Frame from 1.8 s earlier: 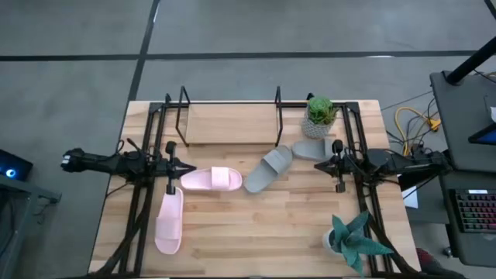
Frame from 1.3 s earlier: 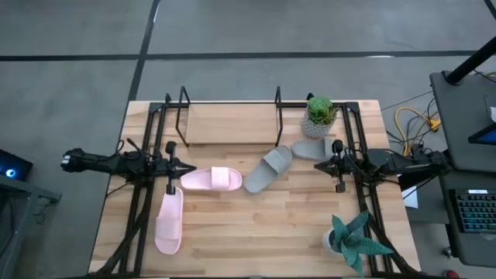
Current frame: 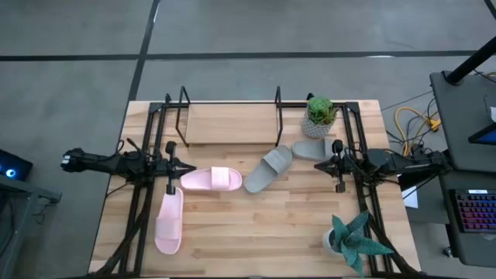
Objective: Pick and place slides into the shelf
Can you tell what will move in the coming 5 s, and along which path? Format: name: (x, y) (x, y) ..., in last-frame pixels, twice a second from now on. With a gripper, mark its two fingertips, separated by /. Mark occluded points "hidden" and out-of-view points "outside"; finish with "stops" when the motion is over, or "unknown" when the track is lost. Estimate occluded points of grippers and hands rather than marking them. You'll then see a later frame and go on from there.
robot's left gripper: (196, 169)/(196, 169) (196, 169)/(196, 169) (196, 169)/(196, 169) (196, 169)/(196, 169) (195, 165)/(195, 166) (192, 158)/(193, 166) stops
robot's right gripper: (314, 166)/(314, 166) (314, 166)/(314, 166) (314, 166)/(314, 166) (314, 166)/(314, 166) (317, 160)/(317, 159) (304, 152)/(306, 143) (303, 151)/(310, 144) (313, 150)/(322, 145) (314, 151)/(322, 146) (322, 152)/(331, 149) (323, 150)/(331, 147)

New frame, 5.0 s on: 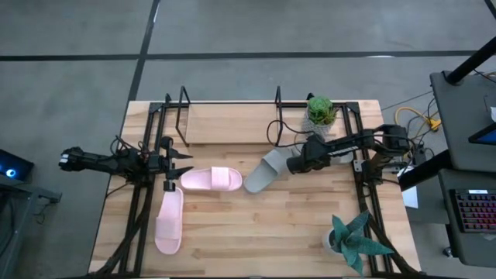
gray slide sandal: (320, 150) (320, 150) (319, 150) (319, 149) (304, 158) (281, 173) (264, 180) (260, 177) (259, 176) (259, 174) (258, 171)
robot's left gripper: (194, 159)/(195, 167) (194, 159)/(195, 167) (194, 159)/(195, 167) (194, 159)/(195, 167) (194, 159)/(195, 167) (188, 181)/(186, 189) (200, 178)/(199, 189) (236, 183)/(232, 196) (252, 186)/(248, 198) (256, 190)/(254, 195) (255, 187)/(254, 188)
robot's right gripper: (323, 150)/(331, 147) (327, 149)/(335, 146) (331, 151)/(332, 151) (329, 149)/(329, 149) (314, 148)/(314, 148) (292, 160)/(292, 160) (267, 166)/(267, 166) (266, 160)/(266, 160) stops

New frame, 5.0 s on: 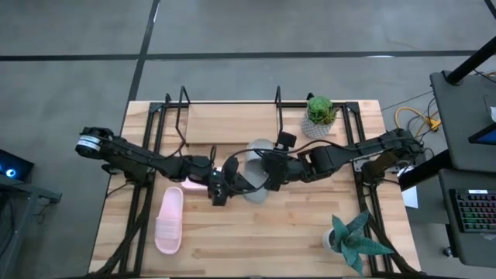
gray slide sandal: (258, 171) (250, 162) (242, 162) (234, 169) (234, 172) (233, 176) (233, 179) (234, 176) (237, 176) (240, 180) (240, 179)
robot's left gripper: (255, 187)/(254, 188) (252, 177)/(252, 178) (233, 177)/(233, 178) (225, 187)/(225, 188) (214, 194)/(214, 195) (215, 195)/(215, 197) (219, 197)/(219, 198) (222, 188)/(222, 193) (210, 171)/(207, 186) (205, 160)/(203, 176) (237, 159)/(234, 173)
robot's right gripper: (263, 159)/(264, 157) (264, 162)/(267, 152) (261, 182)/(260, 174) (255, 177)/(255, 170) (262, 172)/(263, 164) (259, 166)/(259, 158) (256, 165)/(256, 157) (257, 162)/(257, 160) (259, 160)/(259, 159) (263, 165)/(262, 164) (261, 165)/(261, 164)

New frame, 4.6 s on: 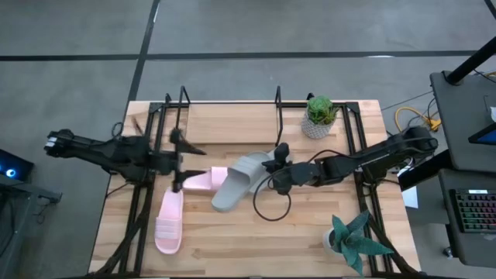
gray slide sandal: (240, 181) (240, 178) (240, 179) (238, 176) (232, 160) (224, 144) (213, 129) (205, 123) (203, 122) stops
robot's left gripper: (212, 158)/(211, 174) (240, 158)/(237, 172) (243, 155)/(240, 167) (243, 157)/(243, 159) (241, 153)/(241, 153) (224, 127)/(224, 127) (209, 111)/(209, 111) (207, 110)/(207, 110) (201, 108)/(201, 108) stops
robot's right gripper: (262, 165)/(262, 164) (261, 165)/(261, 164) (261, 165)/(261, 164) (260, 164)/(260, 163) (260, 162)/(260, 157) (264, 155)/(266, 148) (263, 161)/(265, 155) stops

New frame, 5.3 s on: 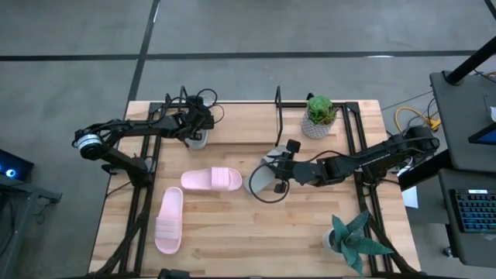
robot's left gripper: (201, 109)/(201, 114) (199, 108)/(199, 117) (199, 107)/(198, 117) (206, 112)/(206, 122) (207, 128)/(209, 139) (206, 155)/(206, 169) (201, 167)/(201, 180) (207, 171)/(207, 184) (208, 171)/(208, 183) (199, 162)/(199, 175) (197, 161)/(197, 174)
robot's right gripper: (265, 163)/(267, 157) (265, 163)/(267, 157) (265, 163)/(267, 157) (266, 163)/(267, 157) (266, 163)/(267, 157) (266, 163)/(267, 157) (266, 174)/(267, 169) (266, 186)/(266, 180) (266, 179)/(267, 173) (264, 175)/(267, 167) (272, 170)/(275, 162)

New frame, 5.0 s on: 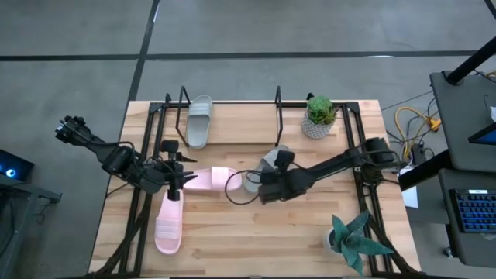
gray slide sandal: (268, 169) (269, 169) (272, 168) (272, 174) (267, 189) (262, 189) (257, 183) (255, 182) (253, 180) (239, 162) (236, 164)
robot's left gripper: (197, 161)/(197, 174) (197, 162)/(198, 174) (197, 162)/(198, 174) (200, 161)/(201, 173) (214, 170)/(214, 181) (237, 183)/(236, 193) (247, 191)/(245, 200) (250, 193)/(250, 200) (250, 194)/(250, 195) (235, 175)/(236, 176) (233, 178)/(233, 179)
robot's right gripper: (272, 171)/(275, 162) (272, 166)/(274, 158) (275, 161)/(275, 160) (275, 164)/(275, 163) (269, 175)/(269, 175) (262, 173)/(262, 173) (259, 166)/(259, 166) (256, 167)/(256, 167) (255, 167)/(255, 167) (257, 170)/(257, 165) (256, 196)/(255, 190)

